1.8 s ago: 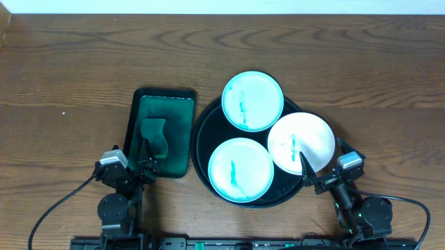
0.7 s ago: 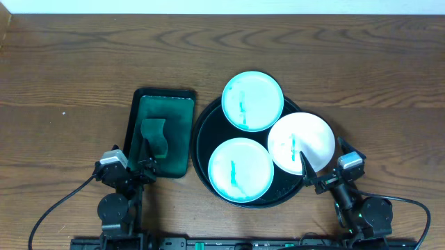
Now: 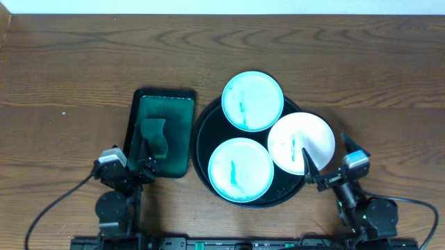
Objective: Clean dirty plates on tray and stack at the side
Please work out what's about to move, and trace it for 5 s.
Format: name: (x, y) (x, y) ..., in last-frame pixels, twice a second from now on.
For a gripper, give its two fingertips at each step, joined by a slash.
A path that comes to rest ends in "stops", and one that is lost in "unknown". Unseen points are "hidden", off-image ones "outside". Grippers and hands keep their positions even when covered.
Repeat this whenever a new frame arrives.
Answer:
mint green plate: (241, 170) (241, 170) (241, 170) (241, 170) (241, 170) (244, 168) (244, 159) (243, 151) stops
mint green plate: (252, 101) (252, 101) (252, 101) (252, 101) (250, 101) (250, 101) (252, 95) (254, 91) stops
white plate: (301, 144) (301, 144) (301, 144) (301, 144) (305, 134) (306, 133) stops
robot's left gripper: (117, 146)/(144, 140) (116, 124)/(146, 117) (128, 118)/(156, 111) (131, 121)/(158, 114) (132, 122)/(160, 114) (135, 124)/(162, 116) (140, 127)/(165, 119) (144, 139)/(163, 134) (151, 134)/(159, 131) (152, 133)/(164, 129) (157, 142)/(161, 140)
robot's right gripper: (304, 149)/(340, 135) (294, 102)/(328, 91) (266, 127)/(287, 119) (264, 177)/(276, 173) (266, 167)/(277, 164) (270, 156)/(273, 155) (269, 149)/(269, 149) (272, 142)/(272, 142) stops

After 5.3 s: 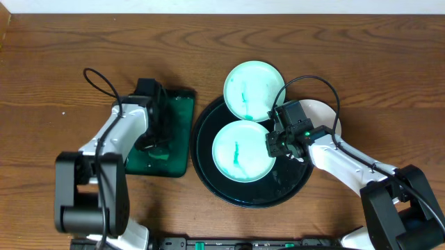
mint green plate: (254, 91) (254, 91) (255, 91) (256, 91) (257, 91) (258, 91) (258, 91) (260, 91) (263, 92) stops
green sponge: (157, 143) (159, 130) (205, 138) (233, 142) (233, 141) (239, 146) (237, 154) (227, 148) (242, 145) (242, 160) (226, 154)
robot's left gripper: (158, 143)/(160, 142) (156, 125)/(158, 124) (199, 129)/(202, 128) (244, 142)/(246, 142) (218, 148)/(220, 148) (253, 146)/(256, 145) (237, 165)/(239, 164) (218, 153)/(220, 153) (250, 146)/(252, 146) (249, 168)/(252, 168) (218, 159)/(220, 158)

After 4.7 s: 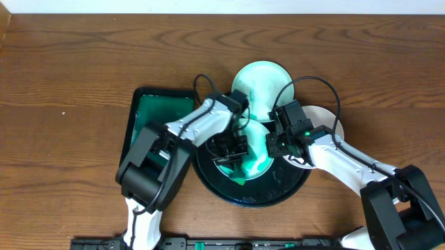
mint green plate: (243, 149) (242, 148) (242, 148) (242, 148) (243, 149) (241, 139) (215, 91) (167, 89) (161, 82) (163, 77) (163, 77)
white plate: (312, 138) (312, 140) (312, 139) (312, 139) (313, 137) (317, 136) (330, 135) stops
green sponge: (236, 167) (220, 145) (206, 137) (193, 129) (169, 130) (144, 137) stops
robot's left gripper: (238, 171)/(240, 170) (219, 149)/(222, 148) (246, 144)/(248, 144) (225, 152)/(227, 151) (136, 125)/(138, 124) (124, 127)/(143, 116) (112, 129)/(138, 113) (111, 132)/(137, 116) stops
robot's right gripper: (272, 144)/(272, 144) (272, 144)/(272, 144) (272, 144)/(272, 144) (272, 144)/(272, 144) (271, 144)/(273, 143) (271, 134)/(271, 134) (246, 73)/(246, 73) (190, 75)/(190, 75) (183, 71)/(183, 71) (184, 68)/(184, 68) (184, 67)/(184, 67)

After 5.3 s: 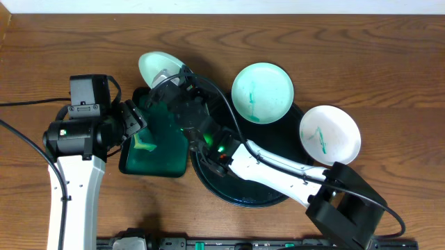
mint green plate: (163, 78) (174, 101) (265, 60) (371, 86) (376, 98) stops
white plate: (330, 135) (330, 135) (330, 135) (330, 135) (330, 135) (334, 134) (332, 134) (330, 135) (304, 140) (276, 146) (251, 153)
robot's right gripper: (184, 69)/(184, 69) (188, 80)/(188, 80) (297, 48)/(297, 48) (406, 100)/(406, 100) (389, 107)/(402, 122) (339, 123)/(356, 130) (337, 128)/(351, 132) (351, 134)/(358, 137) (346, 122)/(346, 122) (286, 137)/(286, 137) (281, 149)/(281, 149)

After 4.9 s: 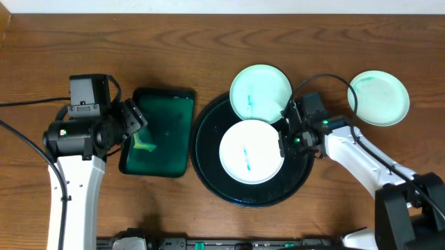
green sponge: (144, 138) (144, 138) (144, 138) (145, 137) (148, 137) (145, 138) (145, 139) (150, 141) (152, 138) (152, 128) (162, 128)
robot's left gripper: (112, 131)/(138, 114) (118, 132)/(144, 115) (128, 132)/(155, 118) (137, 133)/(154, 126) (154, 132)/(157, 130) (137, 129)/(154, 123) (147, 133)/(148, 133) (152, 128)/(153, 128) (150, 134)/(152, 133) (145, 116)/(147, 116) (161, 119)/(162, 118)
robot's right gripper: (281, 147)/(281, 147) (276, 158)/(276, 158) (279, 143)/(288, 142) (288, 123)/(293, 122) (286, 125)/(291, 124) (286, 125)/(290, 124) (286, 124)/(290, 124) (295, 124)/(298, 124) (294, 132)/(298, 132) (278, 145)/(279, 145) (278, 145)/(278, 145)

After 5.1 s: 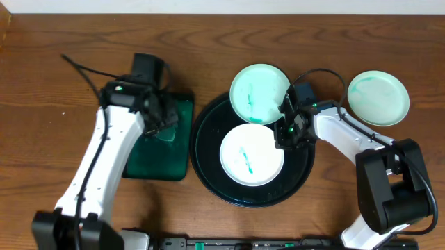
mint green plate: (261, 94) (261, 94) (262, 94) (264, 94) (265, 94) (264, 94) (266, 94) (269, 94) (269, 94) (273, 95) (279, 95)
white plate: (252, 155) (252, 154) (252, 154) (252, 154) (252, 154) (251, 154) (248, 152) (247, 151) (247, 151) (246, 149) (245, 147)
green sponge: (165, 128) (167, 128) (198, 135) (229, 142) (244, 153) (246, 162) (241, 156) (239, 152) (248, 158) (234, 154) (232, 141)
robot's left gripper: (162, 120)/(164, 120) (168, 120)/(170, 119) (229, 133)/(230, 133) (241, 143)/(242, 142) (254, 147)/(255, 147) (261, 159)/(262, 158) (231, 150)/(233, 150) (246, 141)/(248, 141) (260, 160)/(262, 160) (221, 150)/(223, 150) (249, 137)/(251, 137)

